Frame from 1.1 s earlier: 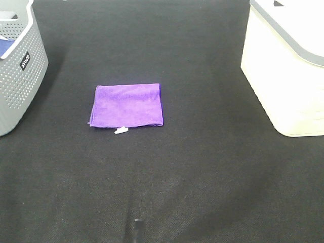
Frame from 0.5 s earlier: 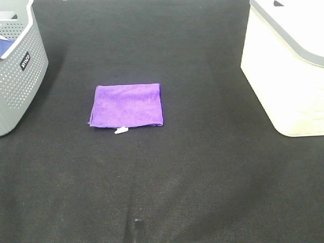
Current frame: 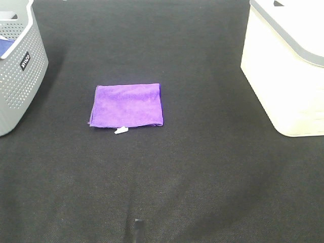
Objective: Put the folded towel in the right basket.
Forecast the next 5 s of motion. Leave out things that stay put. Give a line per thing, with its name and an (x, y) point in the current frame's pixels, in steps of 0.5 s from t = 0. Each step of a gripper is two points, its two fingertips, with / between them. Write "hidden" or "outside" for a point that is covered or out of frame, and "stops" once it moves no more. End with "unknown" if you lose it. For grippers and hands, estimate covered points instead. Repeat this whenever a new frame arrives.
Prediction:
folded purple towel: (127, 106) (127, 106) (127, 106) (127, 106) (127, 106) (127, 106) (127, 106) (127, 106) (127, 106) (126, 106) (134, 96)
black robot gripper: outside outside outside outside outside outside outside (195, 50)/(236, 67) (161, 77)/(192, 95) (137, 88)/(165, 102) (134, 77)/(154, 83)

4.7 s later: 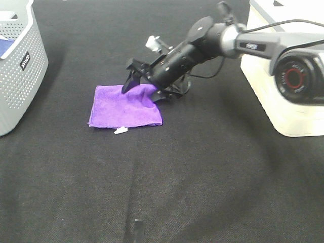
folded purple towel: (125, 106) (142, 87) hidden (319, 21) hidden hidden hidden hidden hidden hidden hidden
black robot gripper: (123, 92)/(152, 101) (143, 64)/(156, 68) outside outside outside outside outside outside outside outside outside

